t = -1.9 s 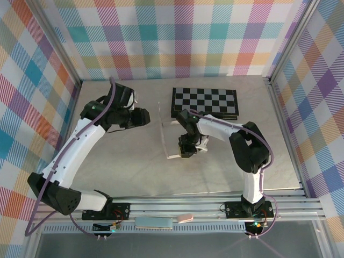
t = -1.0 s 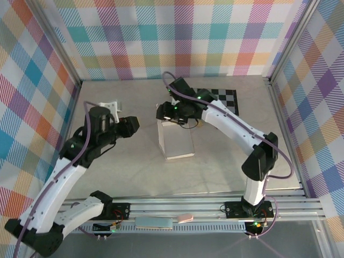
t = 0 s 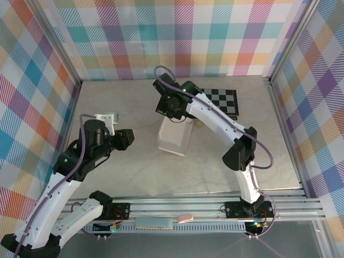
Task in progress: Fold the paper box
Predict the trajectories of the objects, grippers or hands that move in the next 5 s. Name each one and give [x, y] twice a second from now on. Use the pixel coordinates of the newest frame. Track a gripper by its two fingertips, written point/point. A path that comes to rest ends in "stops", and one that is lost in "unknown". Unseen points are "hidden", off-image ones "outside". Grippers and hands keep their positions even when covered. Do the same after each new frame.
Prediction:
white paper box: [175, 133] [185, 140] [191, 145] [190, 145] [190, 145] [191, 145] [191, 144] [189, 132] [181, 129] [178, 131] [178, 132]
robot's left gripper: [125, 132]/[132, 132] [135, 134]/[142, 134] [143, 137]/[150, 138] [154, 137]/[161, 139] [166, 134]/[172, 137] [168, 136]/[172, 138] [170, 135]/[170, 135] [172, 129]/[172, 129] [159, 115]/[164, 117] [161, 113]/[166, 116] [164, 118]/[164, 118]
robot's right gripper: [166, 113]/[166, 113] [192, 110]/[192, 110] [197, 123]/[197, 124] [201, 111]/[206, 121] [217, 129]/[229, 131] [213, 135]/[221, 135] [213, 135]/[217, 135] [214, 133]/[214, 133] [206, 130]/[206, 130] [202, 133]/[202, 133] [201, 132]/[202, 132]

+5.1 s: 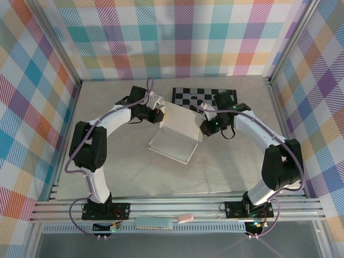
white paper box: [178, 132] [182, 127] [176, 128] [169, 131] [157, 125] [152, 122] [153, 121] [154, 121] [156, 121] [159, 120] [162, 120]
robot's left gripper: [164, 118]/[164, 118] [163, 115]/[164, 115] [158, 116]/[158, 116] [157, 120]/[157, 120] [138, 116]/[138, 116] [131, 116]/[131, 116] [132, 115]/[132, 115] [134, 119]/[134, 119] [137, 120]/[137, 120] [140, 120]/[140, 120] [143, 120]/[143, 120]
robot's right gripper: [201, 131]/[202, 131] [204, 121]/[204, 121] [196, 121]/[196, 121] [194, 125]/[194, 125] [176, 116]/[176, 116] [166, 111]/[167, 111] [166, 108]/[166, 108] [168, 110]/[168, 110] [167, 114]/[173, 113] [167, 119]/[175, 119] [171, 106]/[179, 113]

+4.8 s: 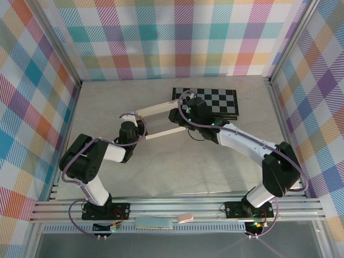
white paper box: [161, 120] [164, 121] [165, 122] [166, 124] [166, 127] [167, 130] [168, 131] stops
robot's left gripper: [142, 120]/[142, 120] [145, 120]/[145, 120] [145, 120]/[145, 120] [143, 124]/[148, 123] [142, 130]/[150, 128] [133, 136]/[140, 130] [147, 140]/[152, 134] [151, 140]/[155, 134] [152, 139]/[157, 134] [154, 139]/[157, 135] [155, 139]/[157, 137]
robot's right gripper: [171, 114]/[179, 117] [166, 91]/[171, 102] [163, 104]/[167, 113] [166, 110]/[166, 111] [168, 119]/[169, 120] [174, 130]/[174, 132] [175, 133]/[176, 135] stops

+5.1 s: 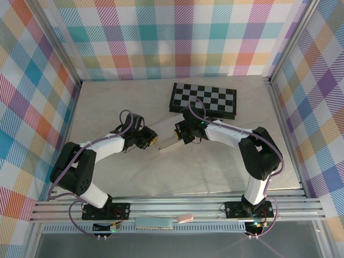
white paper box: [169, 132] [170, 134] [171, 136] [171, 137] [171, 138] [170, 140] stops
robot's left gripper: [155, 139]/[157, 137] [156, 139]/[156, 139] [154, 142]/[155, 141] [153, 142]/[153, 142] [151, 145]/[152, 144] [151, 145]/[152, 144] [145, 139]/[151, 136] [149, 143]/[153, 140] [151, 141]/[153, 140] [151, 141]/[152, 141] [152, 144]/[152, 144]
robot's right gripper: [176, 134]/[176, 135] [176, 136]/[176, 137] [178, 126]/[186, 135] [193, 126]/[201, 129] [189, 132]/[196, 134] [188, 139]/[192, 141] [188, 140]/[192, 141] [188, 140]/[191, 141] [188, 140]/[189, 141] [189, 140]/[189, 140] [185, 138]/[192, 140]

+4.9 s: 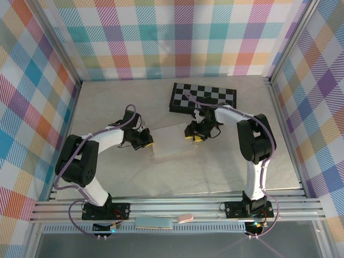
white paper box: [171, 141] [172, 144] [171, 144] [169, 141] [172, 138] [172, 139] [173, 141] [171, 146] [169, 152] stops
robot's left gripper: [152, 143]/[152, 143] [151, 145]/[151, 145] [150, 147]/[150, 147] [142, 143]/[147, 140] [160, 129]/[167, 135] [164, 142]/[168, 154] [166, 140]/[169, 151] [170, 144]/[171, 148] [162, 152]/[163, 155] [160, 151]/[161, 156] [160, 151]/[161, 156]
robot's right gripper: [185, 138]/[192, 140] [188, 138]/[196, 140] [182, 140]/[188, 143] [178, 138]/[181, 142] [181, 133]/[184, 139] [185, 135]/[188, 142] [185, 137]/[188, 144] [187, 136]/[192, 147] [203, 123]/[210, 131] [198, 139]/[204, 136] [189, 144]/[194, 139]

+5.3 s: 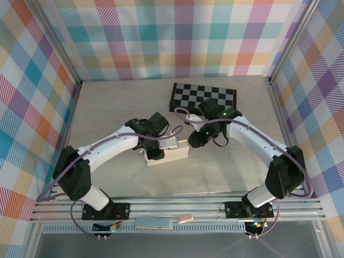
white paper box: [167, 152] [167, 152] [167, 152] [168, 152] [167, 152] [166, 151] [164, 149] [164, 147] [163, 145] [161, 144] [160, 144]
robot's left gripper: [160, 151]/[161, 156] [160, 150]/[161, 155] [160, 150]/[161, 155] [161, 150]/[162, 155] [161, 149]/[162, 154] [159, 147]/[161, 153] [158, 140]/[163, 148] [158, 136]/[167, 146] [159, 127]/[168, 136] [133, 125]/[139, 126] [132, 134]/[141, 133]
robot's right gripper: [190, 144]/[193, 141] [190, 142]/[191, 141] [191, 142]/[191, 142] [190, 141]/[190, 141] [189, 140]/[189, 140] [188, 142]/[188, 142] [187, 142]/[187, 142] [188, 142]/[188, 142] [188, 141]/[188, 141] [184, 138]/[184, 138] [183, 137]/[183, 137]

